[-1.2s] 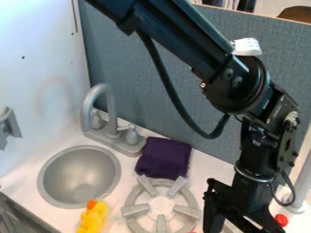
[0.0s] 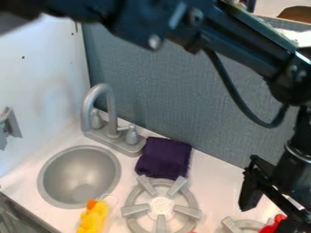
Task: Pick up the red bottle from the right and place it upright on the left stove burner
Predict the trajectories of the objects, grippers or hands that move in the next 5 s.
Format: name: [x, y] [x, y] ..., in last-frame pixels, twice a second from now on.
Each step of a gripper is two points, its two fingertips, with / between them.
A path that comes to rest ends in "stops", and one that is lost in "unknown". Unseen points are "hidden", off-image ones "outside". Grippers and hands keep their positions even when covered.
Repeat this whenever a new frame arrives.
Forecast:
red bottle with orange label: [271, 231] [271, 231] [271, 231] [271, 231] [265, 231] [246, 231] [227, 216] [200, 197] [178, 188] [165, 185] [164, 189]
black robot gripper: [245, 209]/[281, 231] [255, 215]/[290, 231] [257, 217]/[291, 231] [261, 220]/[291, 231] [259, 225]/[275, 231] [239, 223]/[256, 231] [215, 207]/[232, 218] [189, 185]/[204, 194] [169, 174]/[183, 182] [155, 170]/[170, 176] [155, 173]/[170, 179]

